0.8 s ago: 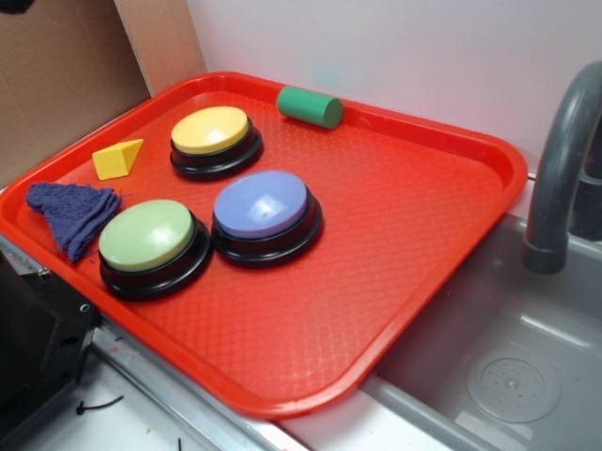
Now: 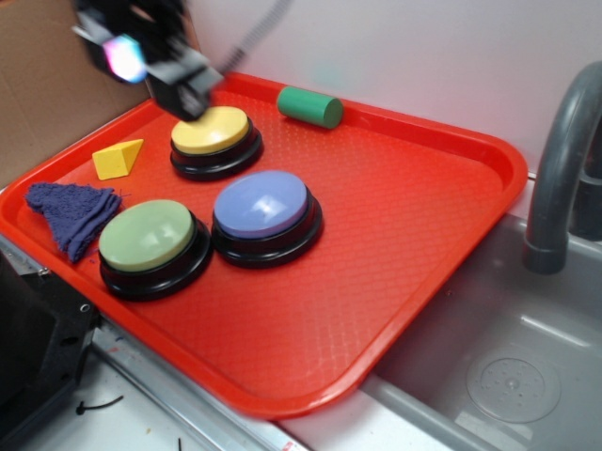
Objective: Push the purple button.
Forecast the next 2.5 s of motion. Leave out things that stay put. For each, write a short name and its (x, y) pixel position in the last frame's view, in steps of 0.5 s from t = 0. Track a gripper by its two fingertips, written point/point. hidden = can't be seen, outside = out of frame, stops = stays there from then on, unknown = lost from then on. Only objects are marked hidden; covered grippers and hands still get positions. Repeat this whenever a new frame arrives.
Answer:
robot's right gripper: (141, 85)/(192, 113) (255, 185)/(295, 223) (259, 180)/(298, 217) (222, 145)/(259, 183) (204, 119)/(243, 156) (192, 104)/(232, 139)

